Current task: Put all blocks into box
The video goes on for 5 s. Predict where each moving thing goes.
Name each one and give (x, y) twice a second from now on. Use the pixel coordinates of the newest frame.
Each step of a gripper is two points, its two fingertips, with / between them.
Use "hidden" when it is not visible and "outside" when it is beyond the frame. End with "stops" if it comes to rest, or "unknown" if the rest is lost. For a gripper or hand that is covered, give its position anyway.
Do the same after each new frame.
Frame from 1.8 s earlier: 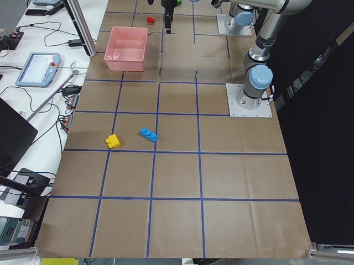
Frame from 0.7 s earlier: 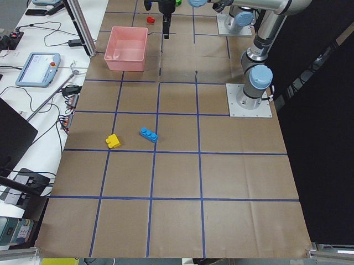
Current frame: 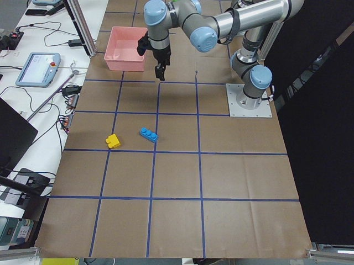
blue block: (148, 135) (148, 135) (148, 135) (148, 135) (148, 135) (149, 136) (140, 121) (130, 88) (125, 56) (128, 47) (131, 50)
robot's left gripper: (163, 79)/(168, 65) (156, 100)/(163, 86) (146, 125)/(155, 112) (145, 139)/(154, 126) (148, 143)/(157, 130) (149, 141)/(156, 133) (139, 126)/(144, 122) (125, 86)/(130, 84) (122, 56)/(127, 55) (126, 47)/(131, 47) (130, 51)/(136, 50)
robot's right gripper: outside outside outside outside outside outside outside outside outside (175, 2)/outside (175, 4)/outside

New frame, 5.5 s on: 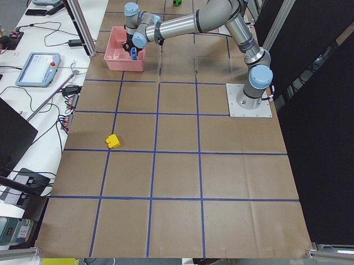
yellow block: (113, 141) (113, 141) (113, 141) (113, 141) (113, 141) (113, 141) (113, 141) (114, 141) (116, 140) (117, 132) (117, 107)
green block: (177, 2) (177, 1) (165, 4) (153, 7) (143, 16) (137, 39) (134, 46) stops
robot's left gripper: (132, 56)/(137, 56) (125, 51)/(139, 50) (121, 45)/(136, 43) (118, 70)/(132, 64) (114, 114)/(128, 105) (111, 137)/(126, 131) (107, 142)/(123, 138) (108, 145)/(123, 140) (109, 145)/(123, 141) (113, 139)/(118, 137) (115, 108)/(116, 108)
robot's right gripper: (176, 5)/(180, 0) (175, 2)/outside outside outside (140, 22)/(141, 17) (133, 44)/(135, 38) (130, 38)/(132, 31) (129, 10)/(132, 3) (140, 8)/(144, 2) (152, 21)/(156, 14) (154, 26)/(158, 20)

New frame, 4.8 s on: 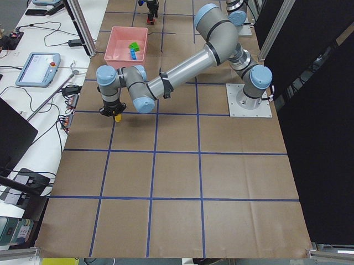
yellow block: (117, 116) (117, 87) (124, 64) (128, 50) (126, 55) (125, 59) stops
red block: (150, 20) (151, 20) hidden hidden hidden hidden hidden (127, 34) (125, 44) (124, 49) (124, 51)
robot's left gripper: (115, 120)/(116, 120) (115, 87)/(116, 86) (122, 54)/(123, 54) (129, 53)/(131, 52) (127, 51)/(136, 46) (132, 41)/(143, 34) (145, 36)/(154, 27) (158, 42)/(164, 32) (164, 46)/(168, 35) stops
robot's right gripper: (154, 26)/(158, 19) (152, 25)/(156, 19) (153, 25)/(154, 22) (149, 21)/(151, 18) (140, 6)/(142, 4) (133, 6)/(135, 4) (128, 31)/(130, 28) (127, 43)/(129, 37) (128, 41)/(131, 34) (131, 40)/(134, 33) (135, 17)/(136, 10)

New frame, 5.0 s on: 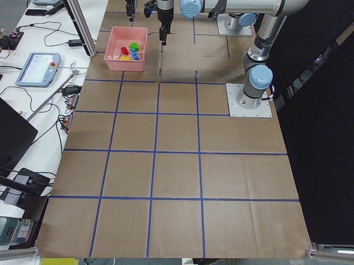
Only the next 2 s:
robot's right gripper: (135, 17)/(136, 10) outside outside outside outside

